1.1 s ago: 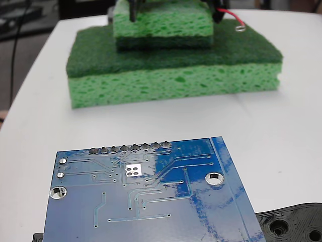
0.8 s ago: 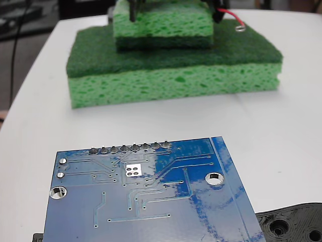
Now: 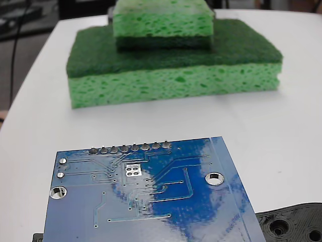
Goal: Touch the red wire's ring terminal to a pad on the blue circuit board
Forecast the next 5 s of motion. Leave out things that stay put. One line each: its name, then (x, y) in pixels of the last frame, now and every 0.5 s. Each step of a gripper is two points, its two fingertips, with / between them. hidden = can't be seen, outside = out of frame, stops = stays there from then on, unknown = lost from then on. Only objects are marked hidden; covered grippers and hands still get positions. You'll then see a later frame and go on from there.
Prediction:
red wire with ring terminal: hidden hidden hidden (132, 95) (135, 112) (139, 123) (140, 131) (140, 133) hidden hidden hidden
black robot gripper: outside outside outside (116, 72)/(0, 66) (118, 86)/(0, 86) (121, 95)/(0, 103) (123, 102)/(0, 112) (123, 103)/(0, 114) outside outside outside

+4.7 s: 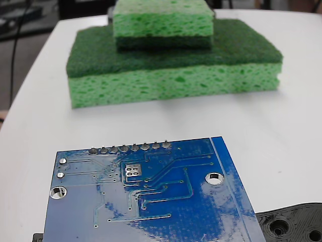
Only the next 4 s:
red wire with ring terminal: hidden hidden (264, 16) (260, 16) (262, 16) (239, 18) (229, 19) (233, 18) (233, 18)
black robot gripper: outside outside (241, 19)/(160, 20) (238, 20)/(157, 20) (240, 20)/(158, 20) (221, 21)/(137, 21) (212, 22)/(127, 21) (217, 22)/(132, 21) (217, 22)/(132, 21)

